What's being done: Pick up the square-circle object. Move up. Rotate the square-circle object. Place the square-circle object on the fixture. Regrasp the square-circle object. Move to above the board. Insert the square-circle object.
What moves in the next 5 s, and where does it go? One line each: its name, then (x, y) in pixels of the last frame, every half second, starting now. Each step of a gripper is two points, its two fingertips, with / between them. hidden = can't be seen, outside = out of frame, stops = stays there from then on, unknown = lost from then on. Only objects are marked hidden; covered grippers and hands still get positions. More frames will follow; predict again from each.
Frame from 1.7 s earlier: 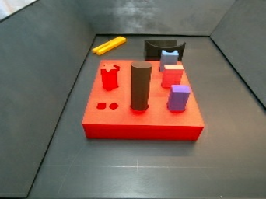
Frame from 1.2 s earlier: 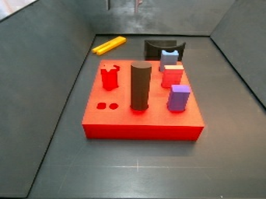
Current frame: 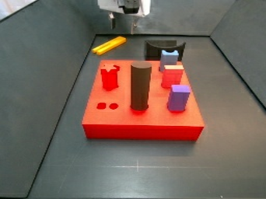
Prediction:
yellow two-pronged square-circle peg: (110, 45) (110, 45) (111, 44) (111, 44) (111, 42) (111, 37) (110, 29) (109, 24) (107, 24) (105, 22) (106, 21)
gripper: (132, 33)/(115, 29) (131, 44)/(114, 40) (124, 45)/(114, 42) (123, 43)/(115, 41) (123, 42)/(116, 40) (123, 34)/(115, 32) (125, 29)/(117, 28) (125, 23)/(116, 22) (123, 23)/(116, 21) (122, 23)/(118, 21) (120, 24)/(119, 20)

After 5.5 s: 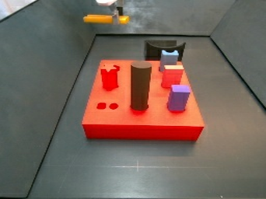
yellow two-pronged square-circle peg: (106, 19) (110, 18) (113, 17) (118, 17) (118, 18) (118, 26) (119, 38) (120, 43) stops
gripper: (118, 24)/(121, 20) (116, 24)/(123, 20) (115, 23)/(124, 21) (114, 23)/(125, 21) (114, 22)/(125, 21) (114, 32)/(124, 31) (115, 43)/(125, 43) (110, 50)/(131, 49) (109, 39)/(132, 37) (108, 26)/(132, 23) (108, 29)/(130, 24)

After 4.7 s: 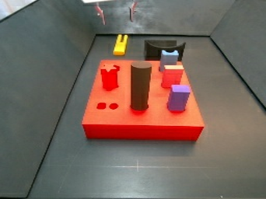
gripper: (107, 25)/(131, 22) (109, 29)/(130, 24) (111, 30)/(127, 23) (115, 31)/(124, 23) (119, 31)/(120, 23) (123, 30)/(116, 23) (127, 30)/(113, 24) (130, 28)/(110, 25) (131, 27)/(108, 27) (131, 28)/(107, 29) (130, 40)/(108, 41)

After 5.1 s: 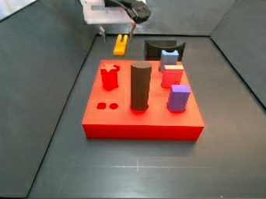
yellow two-pronged square-circle peg: (121, 45) (121, 45) (119, 41) (119, 28) (118, 15) (117, 1) hidden hidden hidden (160, 4) (165, 9)
gripper: (130, 42)/(108, 43) (130, 51)/(109, 51) (125, 45)/(115, 46) (125, 33)/(115, 34) (125, 20)/(114, 21) (124, 2)/(113, 3) outside outside outside (170, 6)/(156, 8) (179, 9)/(165, 9)

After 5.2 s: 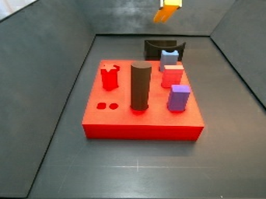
yellow two-pronged square-circle peg: (167, 11) (166, 14) (165, 22) (164, 33) (163, 43) stops
gripper: (178, 8)/(165, 9) (179, 8)/(165, 8) (176, 21)/(163, 20) (173, 41)/(161, 40) (184, 32)/(155, 30) (189, 7)/(158, 6) (176, 6)/(145, 4) (158, 5)/(126, 4) (144, 34)/(115, 30) (141, 46)/(119, 37) (139, 48)/(123, 34)

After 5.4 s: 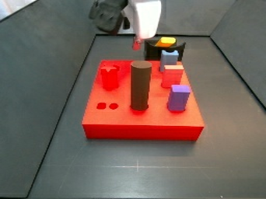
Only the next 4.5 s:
yellow two-pronged square-circle peg: (163, 45) (163, 45) (163, 45) (163, 45) hidden hidden (163, 45) (163, 45) (165, 34) (168, 20)
gripper: (137, 49)/(128, 31) (134, 50)/(133, 28) (132, 49)/(133, 27) (142, 49)/(143, 26) (153, 50)/(153, 27) (162, 50)/(162, 27) (169, 50)/(168, 27) (171, 50)/(170, 27) (170, 36)/(170, 26) (175, 20)/(173, 10)

